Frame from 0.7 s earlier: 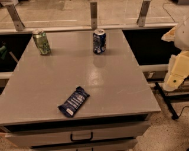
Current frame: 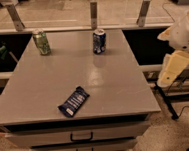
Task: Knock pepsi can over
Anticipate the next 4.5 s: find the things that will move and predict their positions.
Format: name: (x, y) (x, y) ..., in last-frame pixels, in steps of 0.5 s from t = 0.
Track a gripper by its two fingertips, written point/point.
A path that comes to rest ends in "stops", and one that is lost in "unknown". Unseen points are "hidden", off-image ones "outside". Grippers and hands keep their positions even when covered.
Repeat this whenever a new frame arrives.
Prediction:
blue Pepsi can: (100, 42) (100, 42) (100, 42) (100, 42) (100, 42) (100, 42) (98, 42) (86, 57) (83, 64) (84, 65)
robot gripper: (160, 84)/(159, 37) (141, 71)/(143, 32) (129, 63)/(134, 30) (122, 58)/(128, 30) (115, 56)/(121, 31) (107, 54)/(112, 32) (102, 55)/(104, 32) (101, 54)/(93, 30) (107, 49)/(97, 23) (113, 45)/(106, 17)

